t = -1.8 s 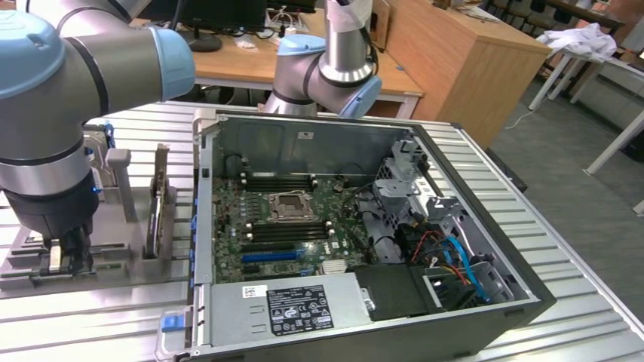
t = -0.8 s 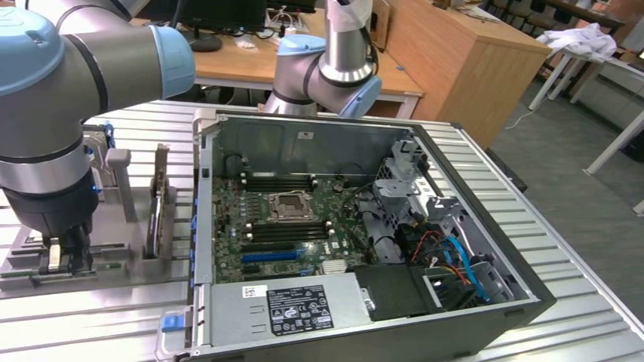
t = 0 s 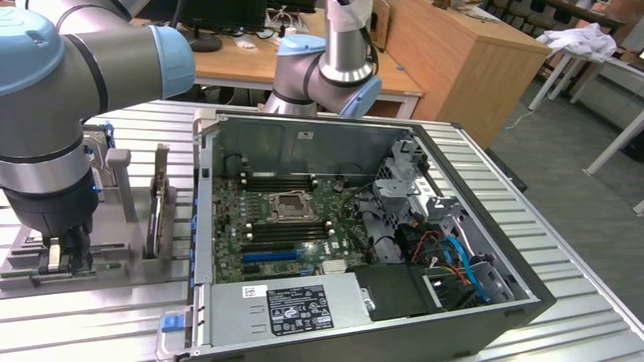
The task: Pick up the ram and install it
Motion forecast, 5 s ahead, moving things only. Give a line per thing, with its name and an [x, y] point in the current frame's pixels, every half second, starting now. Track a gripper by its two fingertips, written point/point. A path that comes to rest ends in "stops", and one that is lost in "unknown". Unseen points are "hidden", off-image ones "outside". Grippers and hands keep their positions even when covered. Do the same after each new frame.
green RAM stick: [60, 273] [60, 271] [60, 270] [59, 268] [58, 265] [56, 260] [55, 255] [54, 250] [52, 245] [50, 240] [48, 234]
black robot gripper: [77, 271]/[79, 266] [77, 270]/[78, 265] [77, 268]/[78, 263] [76, 265]/[77, 260] [75, 262]/[76, 257] [73, 257]/[74, 252] [71, 252]/[72, 247] [69, 246]/[70, 241] [67, 242]/[68, 237] [65, 237]/[66, 232] [62, 231]/[64, 226]

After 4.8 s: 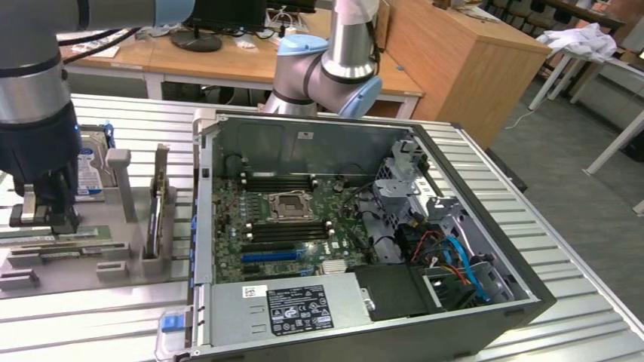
green RAM stick: [48, 236] [46, 231] [44, 225] [43, 220] [41, 214] [39, 208] [37, 202] [35, 197] [33, 191] [31, 185] [28, 180]
black robot gripper: [63, 233]/[64, 228] [61, 228]/[63, 223] [59, 222]/[61, 217] [57, 217]/[59, 212] [55, 211]/[57, 206] [52, 205]/[54, 200] [50, 199]/[52, 194] [47, 194]/[49, 189] [44, 188]/[46, 183] [42, 182]/[44, 177] [39, 176]/[41, 171]

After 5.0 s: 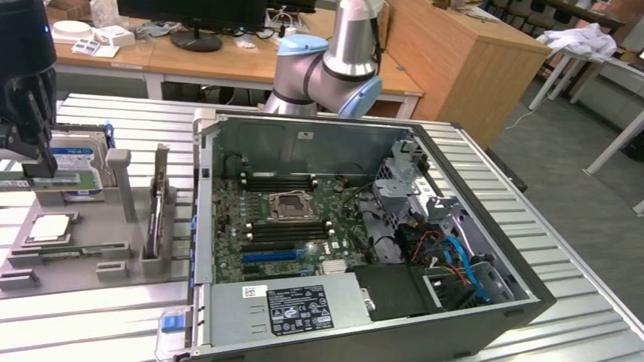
green RAM stick: [28, 180] [26, 175] [23, 170] [22, 166] [22, 166] [23, 166] [26, 165] [29, 165] [33, 165] [36, 165] [38, 166]
black robot gripper: [39, 176]/[41, 171] [37, 171]/[39, 166] [34, 166]/[36, 161] [32, 162]/[34, 157] [32, 161]/[34, 156] [33, 161]/[35, 156] [36, 161]/[38, 156] [39, 161]/[41, 156] [43, 161]/[45, 156] [46, 161]/[48, 156] [49, 162]/[51, 157]

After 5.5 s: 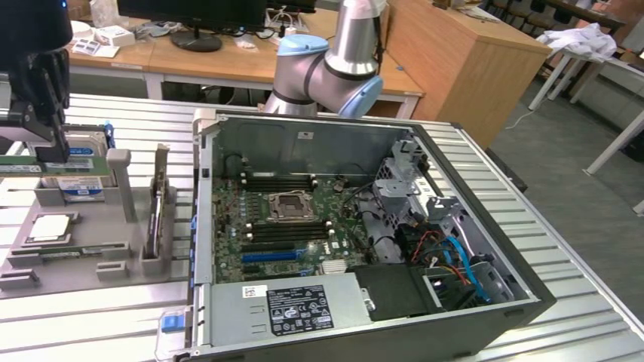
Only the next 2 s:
green RAM stick: [41, 166] [48, 166] [54, 166] [61, 166] [64, 166]
black robot gripper: [52, 162]/[54, 157] [60, 162]/[62, 157] [69, 162]/[71, 157] [77, 162]/[79, 157] [82, 162]/[84, 157]

